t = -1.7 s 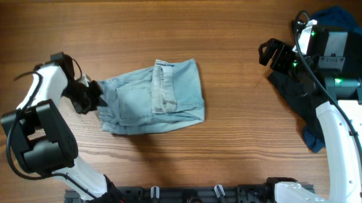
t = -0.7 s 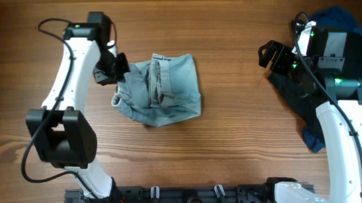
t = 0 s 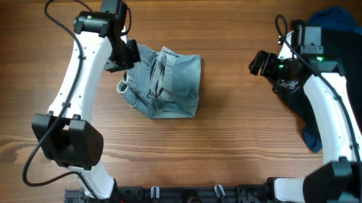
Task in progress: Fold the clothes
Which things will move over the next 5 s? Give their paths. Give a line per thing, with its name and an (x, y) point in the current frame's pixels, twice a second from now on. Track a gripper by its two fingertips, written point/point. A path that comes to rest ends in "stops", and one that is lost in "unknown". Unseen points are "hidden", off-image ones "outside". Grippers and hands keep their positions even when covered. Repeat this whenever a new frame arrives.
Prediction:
light blue denim shorts: (164, 84) (173, 85) (183, 86) (192, 87) (197, 88) (197, 86) stops
robot's left gripper: (131, 67)/(132, 66) (147, 65)/(148, 65) (168, 64)/(172, 64) (179, 65)/(181, 65) (193, 69)/(210, 72) (188, 66)/(207, 68) (123, 46)/(152, 39) (120, 46)/(149, 39) stops
robot's right gripper: (250, 66)/(275, 76) (238, 69)/(263, 79) (238, 69)/(262, 79) (238, 68)/(262, 79) (237, 68)/(261, 80) (234, 66)/(256, 77) (225, 59)/(246, 67) (214, 61)/(230, 64) (204, 70)/(220, 73) (202, 73)/(217, 75) (200, 80)/(211, 81)

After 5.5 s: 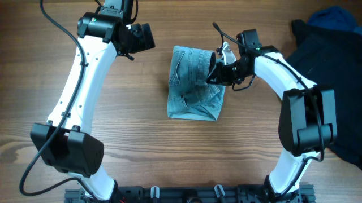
light blue denim shorts: (196, 83) (196, 82) (203, 81) (210, 81) stops
robot's left gripper: (120, 49)/(148, 42) (120, 49)/(148, 42) (120, 49)/(148, 42) (120, 49)/(149, 42) (133, 51)/(161, 45) (162, 59)/(173, 59) (181, 66)/(181, 66) (178, 69)/(178, 69) (177, 72)/(177, 72) (169, 72)/(169, 71) (160, 71)/(160, 71)
robot's right gripper: (208, 81)/(209, 81) (210, 70)/(210, 70) (221, 73)/(221, 73) (229, 76)/(231, 76) (237, 84)/(249, 89) (256, 83)/(262, 86) (254, 83)/(259, 86) (252, 88)/(256, 91) (248, 87)/(251, 90) (247, 93)/(247, 93) (239, 91)/(240, 91)

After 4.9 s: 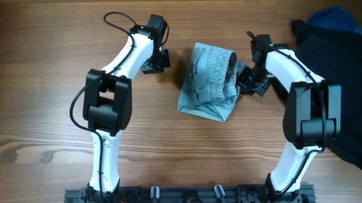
light blue denim shorts: (211, 82) (199, 79) (185, 76) (181, 77) (181, 77) (181, 77) (186, 81) (190, 76) stops
robot's left gripper: (160, 71)/(160, 71) (158, 70)/(158, 70) (155, 69)/(155, 69) (148, 67)/(148, 67) (125, 52)/(126, 51) (102, 59)/(106, 57) (95, 61)/(99, 60) stops
robot's right gripper: (243, 93)/(243, 93) (223, 82)/(223, 82) (208, 73)/(209, 73) (210, 75)/(211, 75) (193, 24)/(195, 24) (150, 67)/(151, 67) (162, 90)/(163, 91) (165, 63)/(166, 64) (176, 72)/(178, 74) (180, 96)/(183, 98) (177, 77)/(179, 79)

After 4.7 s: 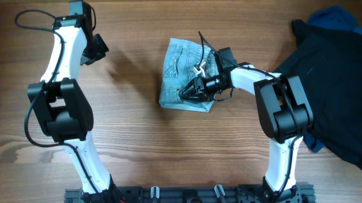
robot's right gripper: (180, 95)/(182, 98) (174, 46)/(178, 47) (175, 48)/(179, 51) (178, 52)/(180, 55) (182, 23)/(181, 25) (177, 23)/(177, 28) (199, 44)/(201, 51) (218, 13)/(221, 19) (191, 54)/(194, 56) (192, 56)/(193, 56) (175, 82)/(175, 82)

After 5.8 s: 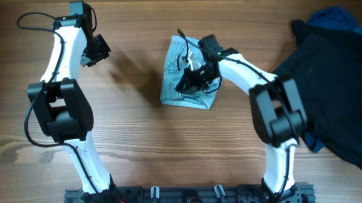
robot's left gripper: (97, 62)/(104, 59) (97, 62)/(104, 59) (97, 62)/(104, 59) (97, 62)/(105, 59) (97, 63)/(105, 59) (97, 63)/(105, 59) (97, 62)/(105, 58) (97, 62)/(105, 58) (97, 62)/(105, 58) (113, 58)/(127, 49) (139, 53)/(158, 48)
robot's right gripper: (177, 87)/(177, 87) (185, 65)/(186, 65) (183, 79)/(183, 79) (195, 34)/(195, 34) (193, 56)/(193, 56) (200, 43)/(200, 43) (179, 71)/(179, 71) (190, 103)/(190, 103) (186, 77)/(187, 77) (206, 52)/(219, 58) (246, 39)/(275, 51)

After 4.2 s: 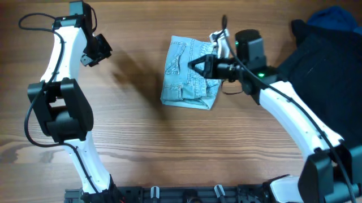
light blue denim shorts: (192, 73) (192, 73) (192, 73) (192, 73) (192, 73) (192, 73) (194, 72) (174, 60) (114, 41) (67, 35) (45, 28)
robot's left gripper: (101, 62)/(110, 57) (120, 57)/(135, 49) (155, 53)/(176, 48) (158, 59)/(176, 53) (161, 67)/(179, 59) (170, 70)/(187, 63) (177, 70)/(181, 68) (165, 57)/(166, 57) (98, 53)/(98, 52) (39, 48)/(39, 47) (39, 39)/(38, 36)
robot's right gripper: (191, 63)/(194, 64) (215, 48)/(235, 59) (250, 45)/(280, 55) (250, 48)/(281, 57) (250, 48)/(281, 57) (250, 48)/(281, 56) (248, 48)/(279, 56) (246, 50)/(276, 58) stops

